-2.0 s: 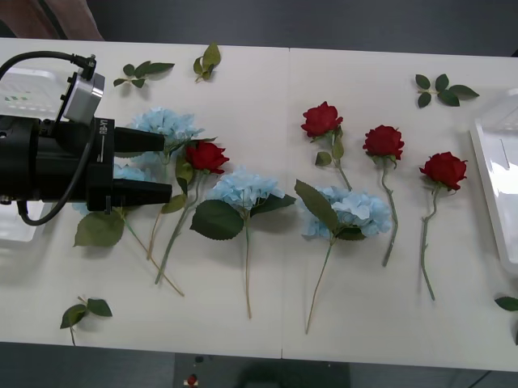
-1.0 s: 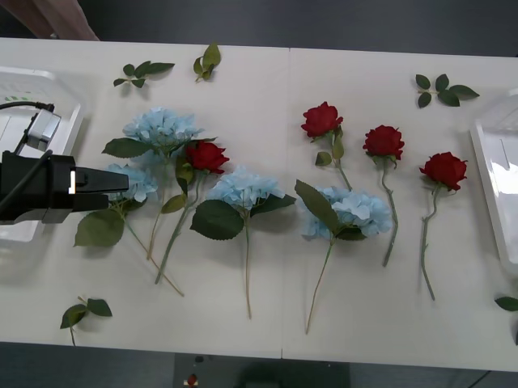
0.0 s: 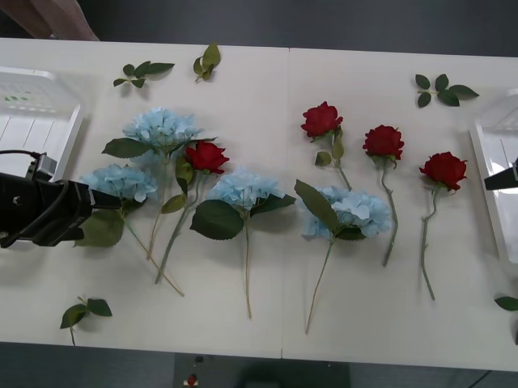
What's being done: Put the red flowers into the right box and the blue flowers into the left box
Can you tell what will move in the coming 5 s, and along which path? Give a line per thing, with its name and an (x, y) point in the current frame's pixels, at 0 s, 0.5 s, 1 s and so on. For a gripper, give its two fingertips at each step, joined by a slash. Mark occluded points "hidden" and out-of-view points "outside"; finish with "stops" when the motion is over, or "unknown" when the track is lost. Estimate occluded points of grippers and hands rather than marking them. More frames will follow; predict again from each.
blue hydrangea: (120, 209) (120, 209) (120, 209) (120, 209) (129, 207) (92, 187) (22, 109) hidden (3, 129) stops
red rose: (438, 200) (438, 200) (438, 200) (438, 200) (438, 200) (437, 200) (436, 200) (440, 191) (474, 145) (514, 89) hidden
robot's left gripper: (117, 205)/(86, 232) (128, 207)/(92, 228) (137, 215)/(98, 228) (149, 216)/(118, 225) (132, 220)/(132, 220) (96, 208)/(96, 208) (10, 108)/(9, 108) outside outside outside (12, 73)/outside
robot's right gripper: (488, 184)/outside (453, 187)/(499, 195) (432, 204)/(477, 211) (421, 210)/(465, 218) (423, 209)/(465, 218) (415, 212)/(457, 222) (426, 216)/(440, 219) (432, 209)/(433, 209) (481, 161)/(481, 161) outside outside

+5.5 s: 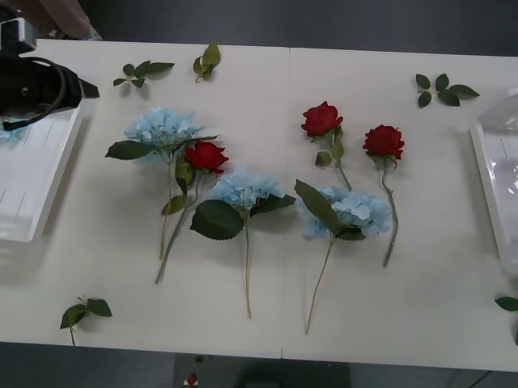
blue hydrangea: (163, 154) (163, 154) (163, 154) (165, 153) (167, 152) (168, 151) (166, 150) (161, 147) (157, 145) (151, 109) (92, 71)
red rose: (386, 172) (386, 172) (386, 172) (386, 172) (386, 172) (386, 172) (386, 172) (386, 172) (389, 174) (411, 150) (437, 128)
robot's left gripper: (94, 92)/(50, 104) (142, 120)/(101, 129) (159, 143)/(116, 144) (171, 155)/(129, 154) (176, 153)/(137, 151) (179, 160)/(139, 154) (179, 165)/(140, 157) (164, 172)/(148, 168) (157, 170)/(156, 170) (154, 138)/(154, 138) (92, 108)/(92, 108)
robot's right gripper: outside outside outside (470, 148)/(516, 155) (411, 171)/(455, 176) (372, 178)/(414, 182) (363, 182)/(403, 187) (369, 183)/(401, 188) (385, 185)/(385, 185) (404, 166)/(405, 166) (478, 125)/(478, 125)

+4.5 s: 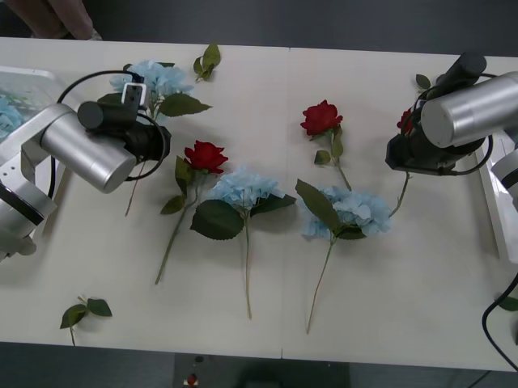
blue hydrangea: (151, 109) (92, 71) (30, 70) (16, 102) (18, 131) (24, 141) (24, 141) (24, 141) hidden (24, 141) (24, 141)
red rose: (411, 150) (437, 128) hidden hidden hidden hidden hidden hidden hidden hidden hidden
robot's left gripper: (154, 138)/(154, 138) (92, 108)/(92, 108) outside outside outside (1, 141)/outside (22, 115)/outside (66, 121)/(20, 117) (124, 146)/(83, 144) (176, 157)/(135, 153) (199, 184)/(159, 176)
robot's right gripper: (404, 166)/(405, 166) (478, 125)/(478, 125) outside outside outside outside outside outside (464, 132)/(501, 122) (400, 142)/(436, 132) (355, 153)/(389, 142)

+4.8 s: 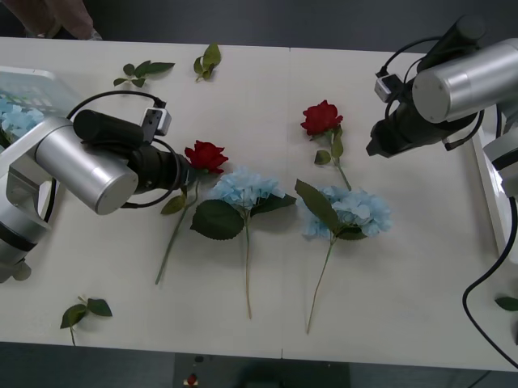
red rose: (329, 144) (329, 144) (329, 144) (329, 144) (329, 144) (338, 142) (363, 128) hidden hidden hidden hidden
red rose: (193, 188) (193, 188) (193, 188) (193, 188) (185, 186) (180, 173) (175, 141) (178, 98) (199, 59) (293, 45) (371, 48)
robot's left gripper: (192, 171)/(152, 164) (199, 185)/(159, 176) (212, 177)/(174, 168) (211, 190)/(179, 180) (195, 185)/(194, 185) (189, 169)/(189, 169) (185, 138)/(185, 138) (181, 83)/(181, 83) (201, 51)/(200, 52) (304, 4)/(303, 5) (378, 7)/(377, 8)
robot's right gripper: (372, 150)/(407, 137) (342, 162)/(374, 152) (328, 171)/(360, 161) (327, 170)/(359, 160) (329, 170)/(360, 161) (343, 165)/(344, 165) (369, 144)/(369, 144) (459, 105)/(460, 105) outside outside outside

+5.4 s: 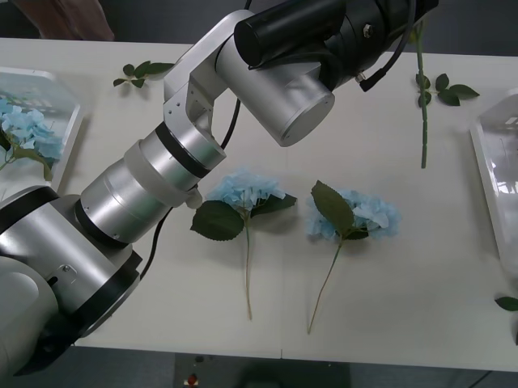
robot's left gripper: outside outside outside outside outside outside outside outside outside outside/(401, 7) outside/(369, 21)
robot's right gripper: outside outside outside outside (516, 102)/(514, 79) (462, 73)/(456, 79) (430, 76)/(424, 85) (417, 83)/(417, 83) (420, 79)/(420, 79) (454, 74)/(454, 74) outside

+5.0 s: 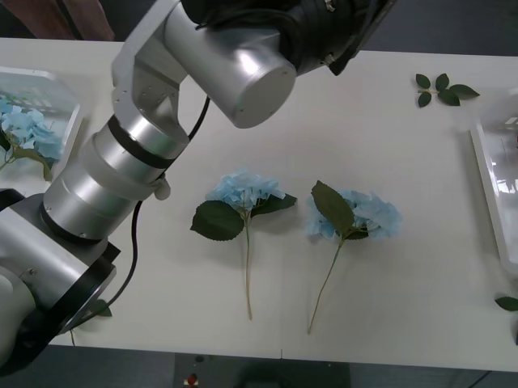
blue hydrangea: (244, 217) (244, 217) (244, 217) (244, 217) (244, 217) (244, 217) (246, 217) (248, 216) (247, 213) (243, 205) (242, 201)
robot's left gripper: outside/(369, 21) (341, 107)/(290, 130) (287, 192)/(237, 201) (267, 227)/(217, 230) (253, 234)/(206, 238) (259, 233)/(214, 232) (264, 225)/(221, 222) (264, 227)/(222, 220) (254, 224)/(228, 219) (241, 222)/(241, 221) (247, 195)/(247, 195)
robot's right gripper: outside outside outside outside outside outside (487, 148)/outside (418, 191)/(461, 196) (365, 237)/(409, 240) (345, 262)/(392, 261) (314, 261)/(359, 258)

